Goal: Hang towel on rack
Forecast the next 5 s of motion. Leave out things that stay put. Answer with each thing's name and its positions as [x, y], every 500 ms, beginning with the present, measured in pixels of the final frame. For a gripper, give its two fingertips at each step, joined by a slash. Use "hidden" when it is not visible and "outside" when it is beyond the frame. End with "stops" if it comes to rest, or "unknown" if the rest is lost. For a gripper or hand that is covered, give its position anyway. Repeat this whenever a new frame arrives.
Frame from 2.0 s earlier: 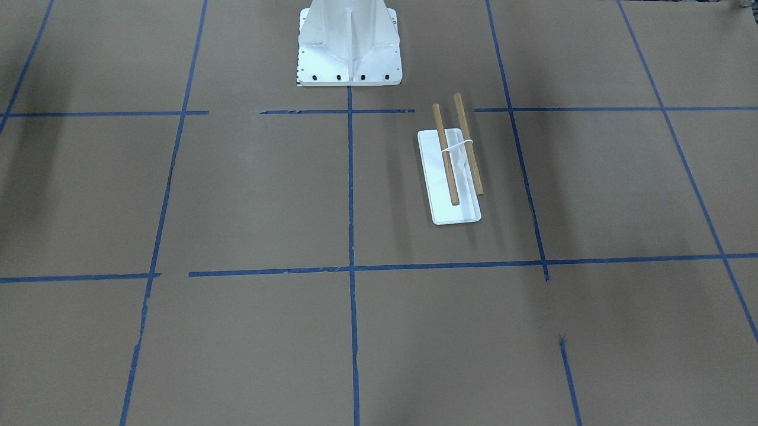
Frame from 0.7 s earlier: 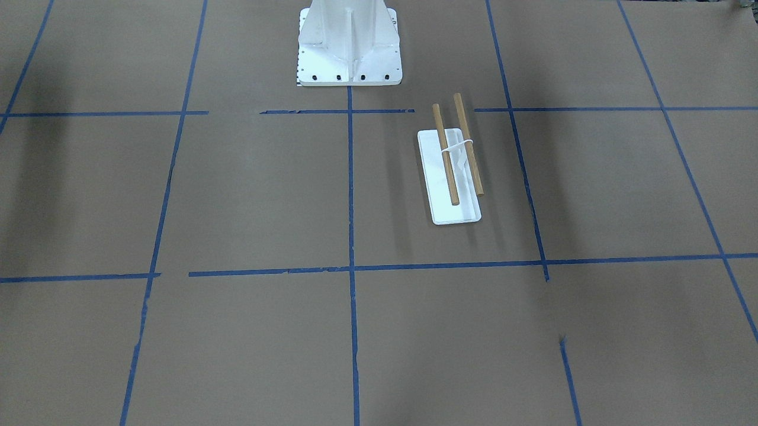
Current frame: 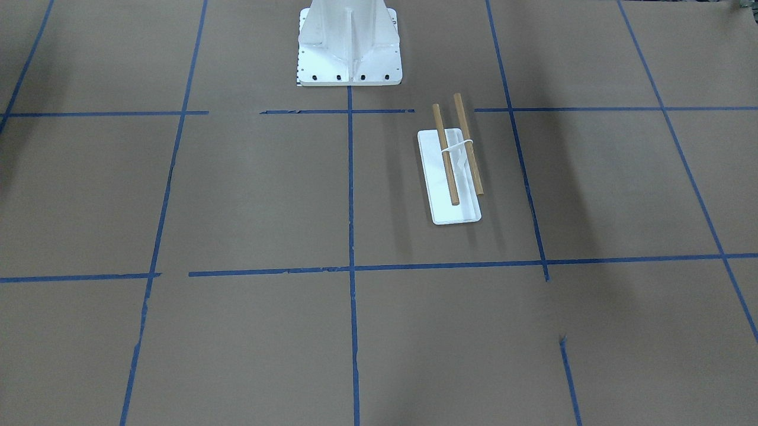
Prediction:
purple towel: hidden hidden hidden hidden hidden hidden [33, 237] [104, 225] [198, 219] [270, 205] [306, 178]
robot's left gripper: outside outside outside outside outside outside outside [737, 185]/[688, 159] [593, 193]/[554, 170] [483, 185]/[448, 176] [424, 168]/[392, 167]
robot's right gripper: outside outside outside outside outside outside outside [34, 165]/[33, 165] [165, 173]/[165, 174] [247, 146]/[246, 147] [291, 116]/[291, 117]

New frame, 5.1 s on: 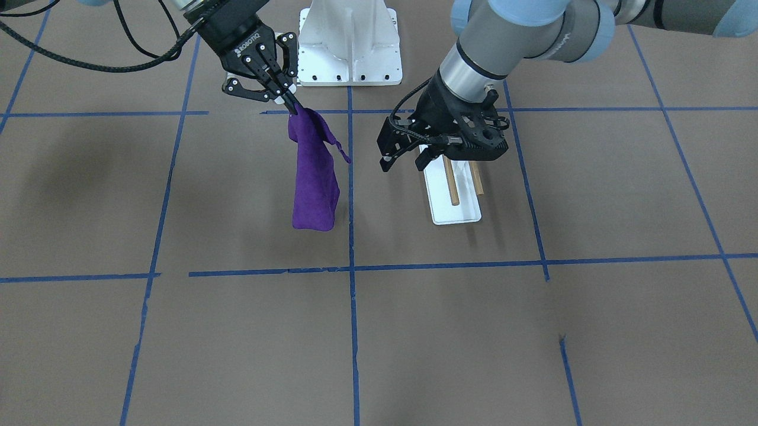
purple towel: [314, 173] [319, 168] [324, 163] [330, 158] [340, 162] [352, 167] [383, 164] [416, 159] [448, 154] [452, 154] [456, 155]
robot's left gripper: [416, 167]/[384, 167] [367, 159]/[334, 163] [350, 151]/[322, 154] [334, 150]/[332, 150] [336, 151]/[335, 151] [352, 157]/[351, 157] [401, 149]/[401, 149] [445, 136]/[444, 135] [491, 153]/[490, 152] [513, 163]/[513, 162] [524, 166]/[503, 160]
robot's right gripper: [300, 111]/[299, 111] [323, 99]/[322, 99] [329, 95]/[328, 95] [329, 94]/[329, 95] [329, 94]/[327, 97] [313, 92]/[283, 119] [238, 130]/[190, 159] [141, 177]/[86, 204] [28, 196]/outside outside outside

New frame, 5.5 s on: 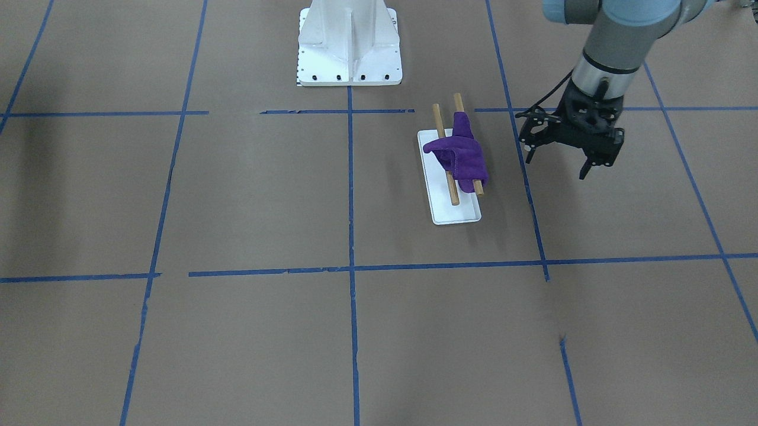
robot's left gripper: [581, 176]/[532, 161] [703, 171]/[649, 158] outside outside outside outside outside stops

